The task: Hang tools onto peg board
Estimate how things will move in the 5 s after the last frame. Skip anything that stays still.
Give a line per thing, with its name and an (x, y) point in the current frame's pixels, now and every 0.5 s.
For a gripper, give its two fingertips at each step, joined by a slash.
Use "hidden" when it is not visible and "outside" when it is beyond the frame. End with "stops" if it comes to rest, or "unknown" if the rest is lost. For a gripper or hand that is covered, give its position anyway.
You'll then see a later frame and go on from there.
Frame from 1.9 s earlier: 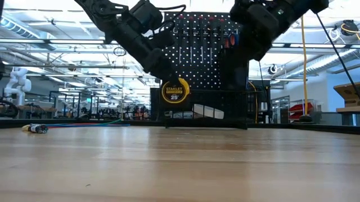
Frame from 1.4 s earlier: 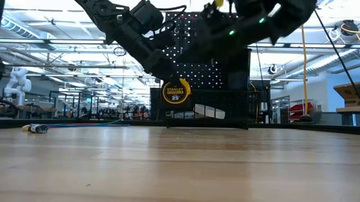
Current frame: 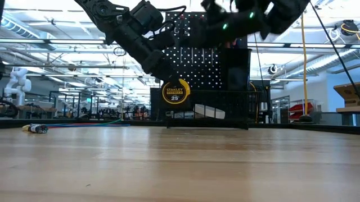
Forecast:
yellow and black tape measure: (177, 93) (177, 93) (176, 93) (176, 93) (173, 92) (170, 94) stops
robot's left gripper: (178, 84)/(178, 85) (178, 84)/(178, 85) (177, 84)/(178, 85) (176, 85)/(177, 86) (172, 89)/(171, 86) (167, 93)/(165, 92) (168, 94)/(167, 92) (169, 78)/(168, 76) (166, 50)/(165, 45) (165, 47)/(164, 41) (155, 15)/(154, 2)
robot's right gripper: (178, 54)/(178, 54) outside (208, 1)/(208, 1) (206, 21)/(206, 21) (204, 22)/(204, 22) (204, 22)/(204, 22) (204, 22)/(204, 22) (204, 22)/(204, 22) (206, 16)/(206, 16) outside outside

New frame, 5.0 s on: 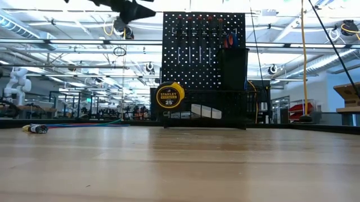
robot's left gripper: (155, 15)/(154, 2) (150, 12)/outside (140, 41)/(139, 31) (115, 42)/(112, 29) (105, 50)/(101, 36) (104, 59)/(101, 47) (104, 58)/(101, 46) (104, 62)/(100, 51) stops
robot's right gripper: outside (245, 5)/(245, 5) (248, 45)/(248, 45) (258, 50)/(258, 50) (263, 70)/(263, 70) (265, 79)/(265, 79) (271, 68)/(271, 68) (279, 56)/(279, 56) (278, 59)/(278, 59) stops

